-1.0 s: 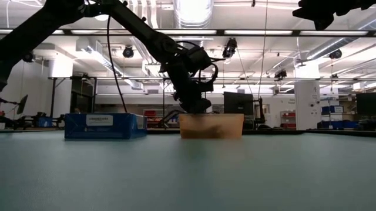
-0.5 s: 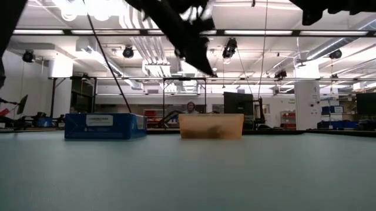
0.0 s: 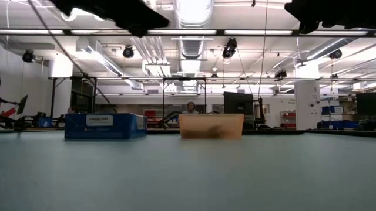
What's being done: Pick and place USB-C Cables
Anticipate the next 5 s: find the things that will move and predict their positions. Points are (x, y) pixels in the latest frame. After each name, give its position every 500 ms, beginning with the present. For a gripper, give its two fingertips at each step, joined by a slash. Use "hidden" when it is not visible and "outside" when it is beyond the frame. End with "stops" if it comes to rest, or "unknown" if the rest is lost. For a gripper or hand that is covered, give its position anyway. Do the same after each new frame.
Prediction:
robot's left gripper: (169, 24)/(168, 24) (122, 16)/(122, 16) (101, 25)/(101, 25) (90, 30)/(90, 30) (90, 41)/(90, 41) (91, 53)/(91, 52) (92, 57)/(91, 57) stops
robot's right gripper: (291, 12)/(284, 17) (287, 16)/(287, 16) (286, 24)/(286, 24) (295, 18)/(295, 18) (307, 16)/(307, 16) (303, 37)/(303, 37) (301, 45)/(301, 45) stops

